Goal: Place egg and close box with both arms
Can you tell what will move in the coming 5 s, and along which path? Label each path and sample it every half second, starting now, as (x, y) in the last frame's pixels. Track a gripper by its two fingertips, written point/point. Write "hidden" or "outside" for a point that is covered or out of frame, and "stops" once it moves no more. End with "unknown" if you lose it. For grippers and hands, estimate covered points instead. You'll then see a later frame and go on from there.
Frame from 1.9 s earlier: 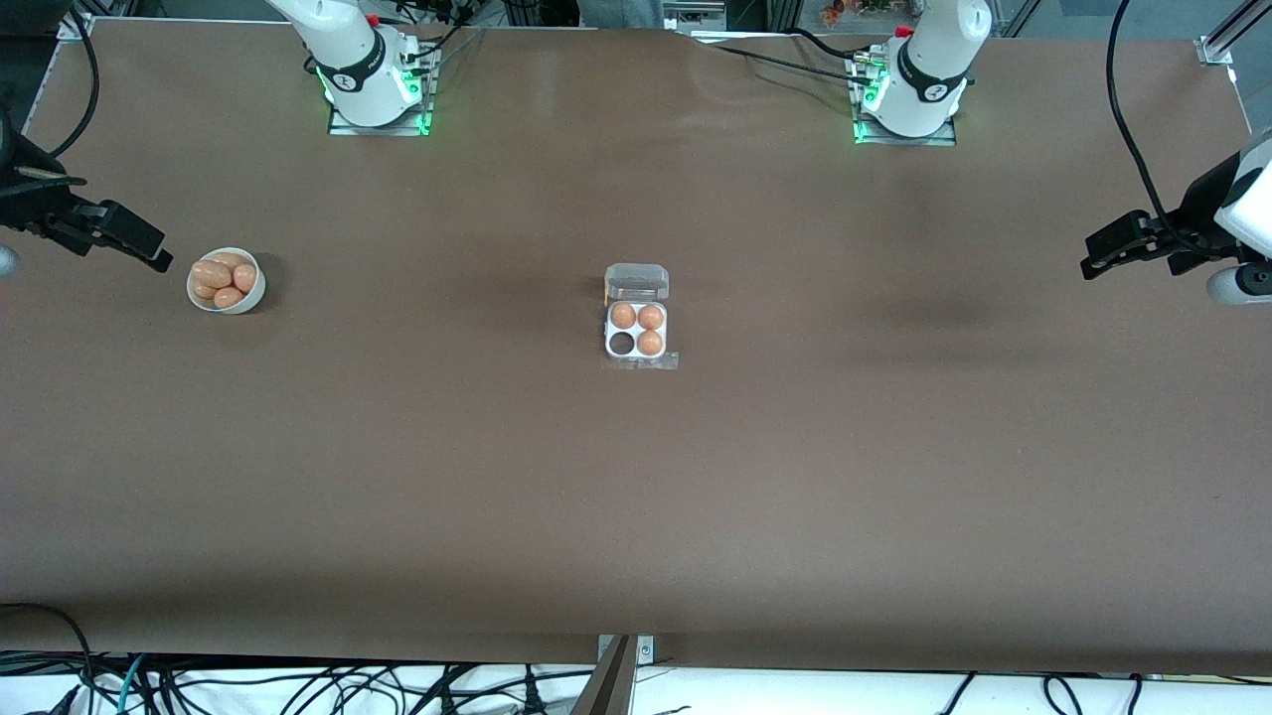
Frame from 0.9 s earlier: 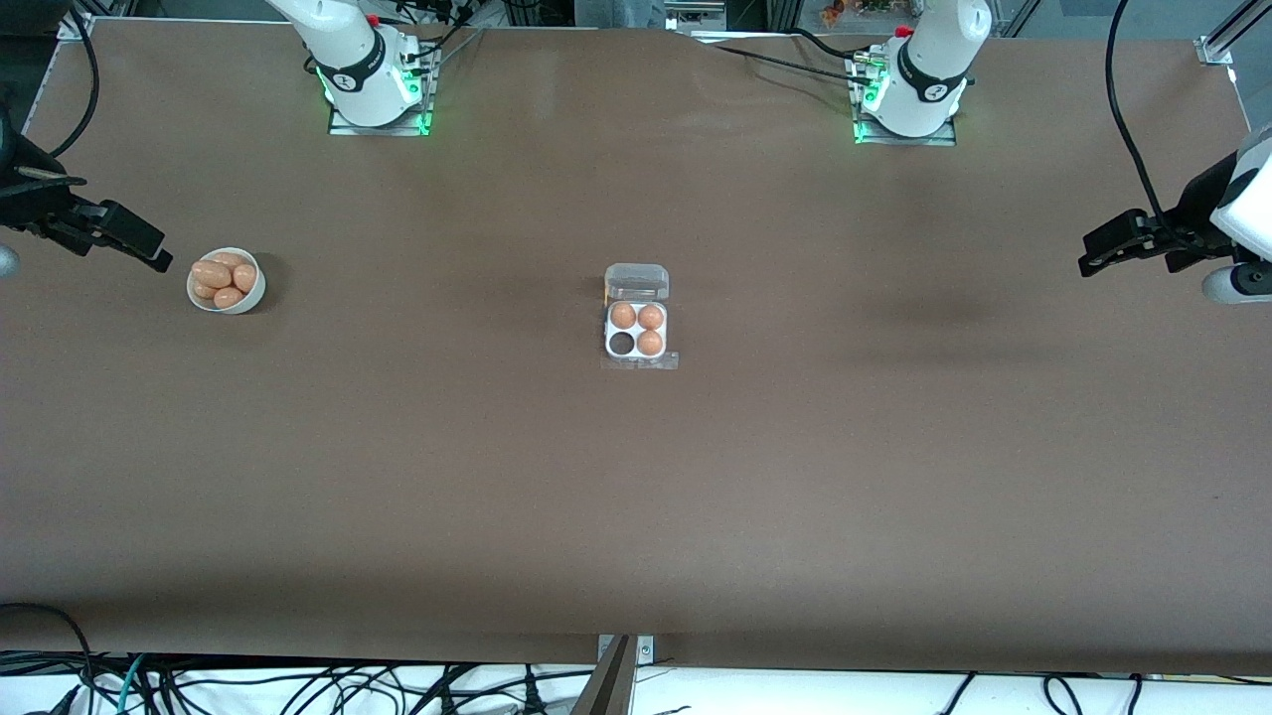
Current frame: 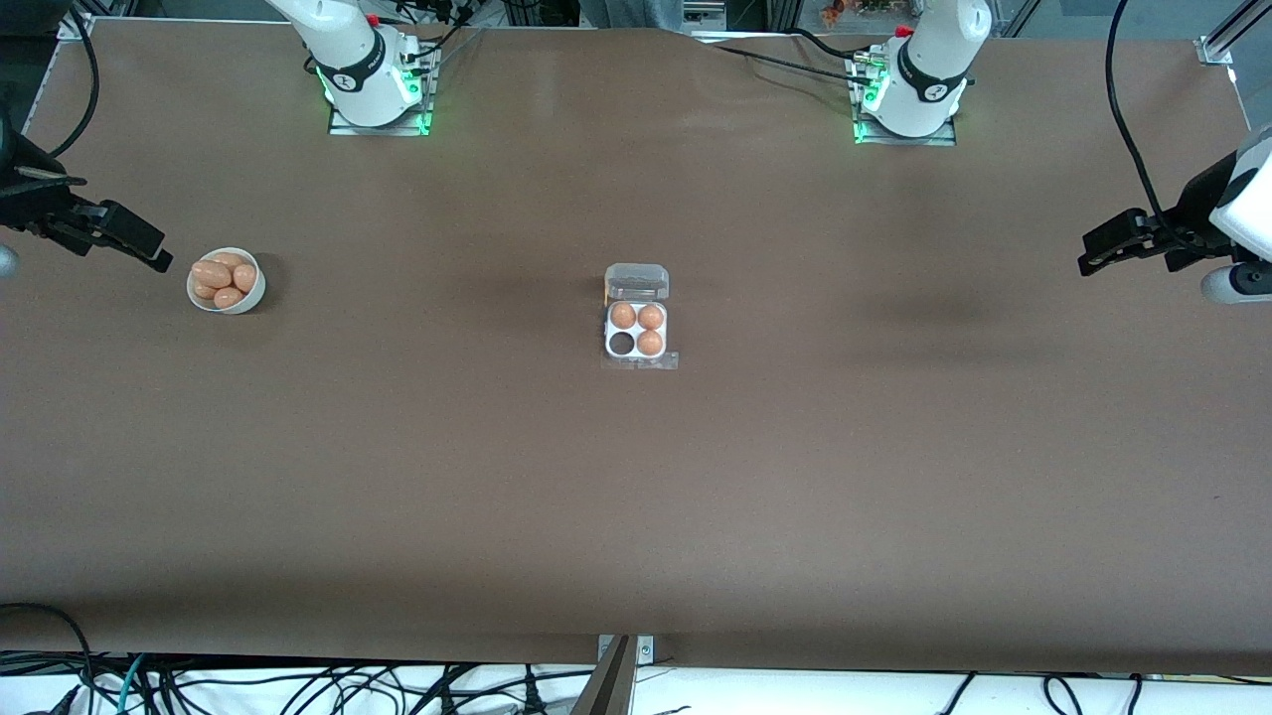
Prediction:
robot's right gripper: (91, 250)/(164, 265) (91, 250)/(164, 265) (58, 269)/(133, 271) (87, 279)/(151, 275) (127, 287)/(180, 278) (166, 284)/(209, 270) (179, 285)/(220, 272) (183, 278)/(220, 266) (195, 277)/(223, 268) stops

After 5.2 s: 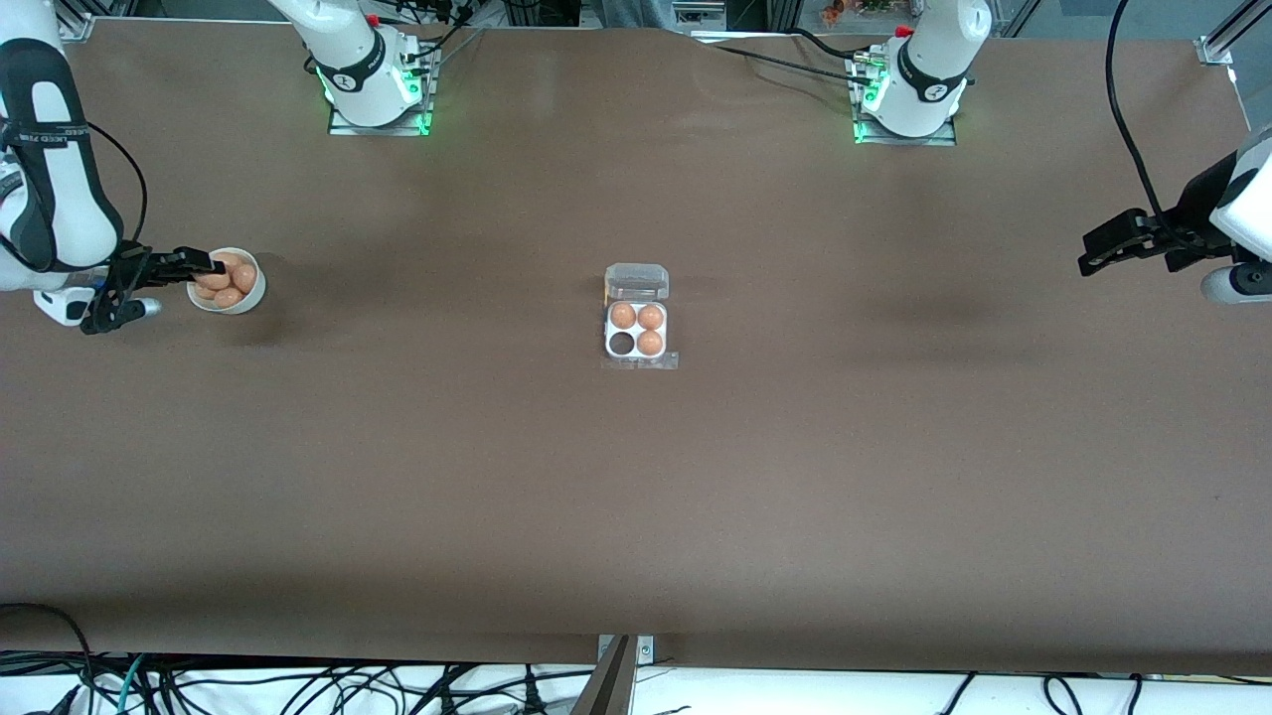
brown egg: (213, 278) (214, 299) (316, 329) (431, 328) hidden (620, 343) stops
robot's left gripper: (1085, 268)/(1165, 263) (1085, 268)/(1165, 263) (1084, 268)/(1165, 263) (1084, 268)/(1164, 263) (1084, 268)/(1164, 263) (1084, 268)/(1164, 263) (1084, 268)/(1164, 263) (1084, 268)/(1164, 263) (1083, 267)/(1164, 263) (1075, 268)/(1155, 264) (939, 263)/(1011, 260)
robot's right gripper: (200, 275)/(220, 268) (194, 298)/(217, 291) (297, 324)/(325, 323) (460, 314)/(489, 319) (556, 322)/(584, 327) (596, 332)/(623, 336) (607, 328)/(633, 332) (611, 325)/(638, 329) (596, 326)/(643, 334) (546, 368)/(598, 382) (403, 397)/(460, 414)

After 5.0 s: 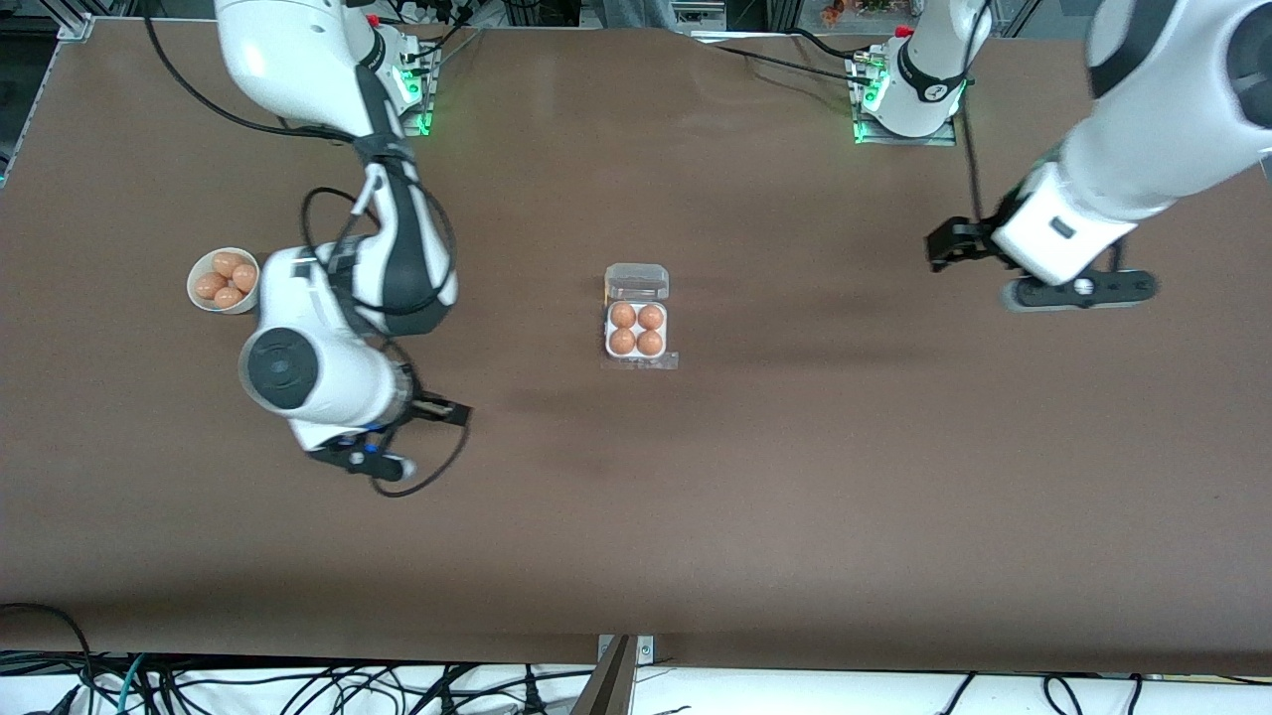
robot's left gripper: (930, 263)/(999, 259) (819, 243)/(843, 240) (730, 222)/(742, 220) (686, 214)/(694, 213) (671, 212)/(679, 211) (640, 224)/(647, 224) (628, 247)/(636, 246) (631, 271)/(638, 270) (644, 316)/(659, 314) (777, 348)/(839, 331) (962, 350)/(1033, 327)
robot's right gripper: (393, 398)/(450, 413) (275, 402)/(340, 411) (205, 345)/(272, 355) (97, 242)/(169, 257) (119, 250)/(188, 264) (114, 254)/(184, 267) (103, 258)/(175, 273) stops

